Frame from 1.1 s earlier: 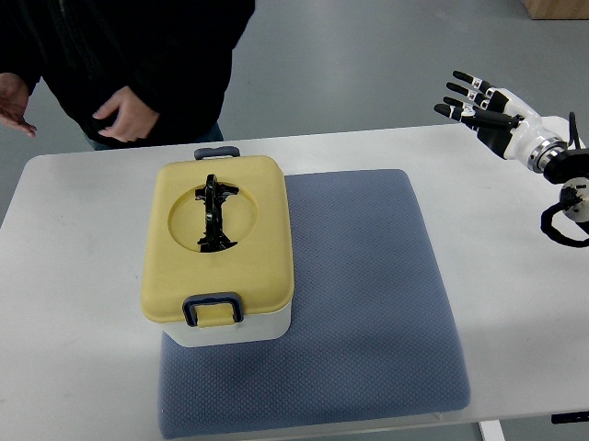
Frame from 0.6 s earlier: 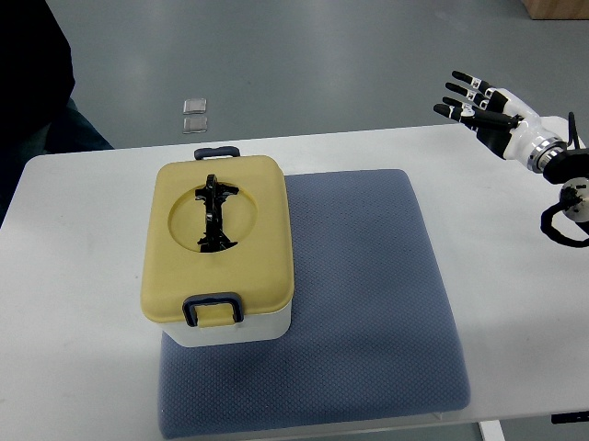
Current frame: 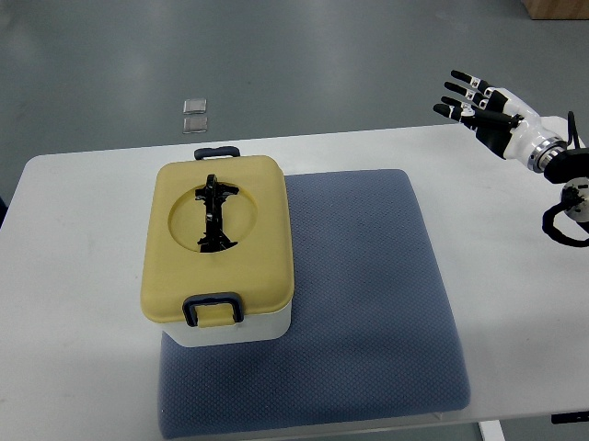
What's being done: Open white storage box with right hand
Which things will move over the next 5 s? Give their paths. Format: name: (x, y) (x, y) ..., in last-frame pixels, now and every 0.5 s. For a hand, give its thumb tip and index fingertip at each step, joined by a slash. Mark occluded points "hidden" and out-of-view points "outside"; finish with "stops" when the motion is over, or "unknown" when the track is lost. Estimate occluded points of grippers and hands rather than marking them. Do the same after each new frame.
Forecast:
white and black robot hand: (433, 108)/(451, 73) (436, 107)/(453, 71) (442, 99)/(459, 61) (444, 85)/(460, 40) (415, 54)/(425, 8) (347, 73)/(323, 27) (276, 160)/(200, 94) (250, 191)/(168, 149) (235, 201)/(161, 179) (227, 202)/(171, 197) (226, 200)/(194, 207)

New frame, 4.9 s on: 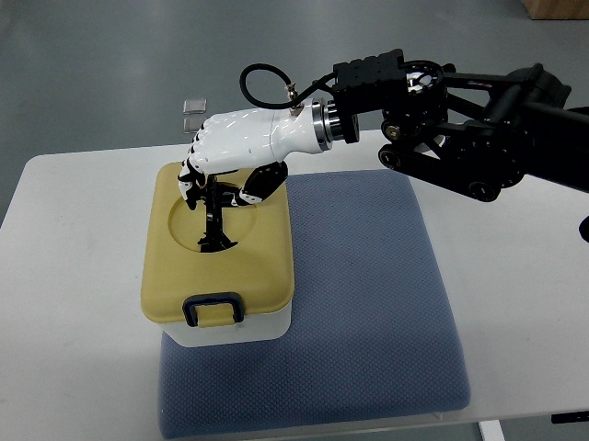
yellow lid with black handle: (218, 236) (220, 232) (228, 206) (299, 154) (379, 146) (405, 179) (380, 216) (361, 245) stops
white and black robot hand: (226, 202)/(192, 208) (224, 194)/(199, 202) (236, 163)/(207, 169) (315, 115)/(292, 112) (399, 110)/(378, 104) (424, 149)/(401, 141) (399, 190)/(370, 184) (384, 218)/(347, 207) (404, 186)/(362, 150) (397, 131)/(393, 90) (393, 100)/(410, 58)

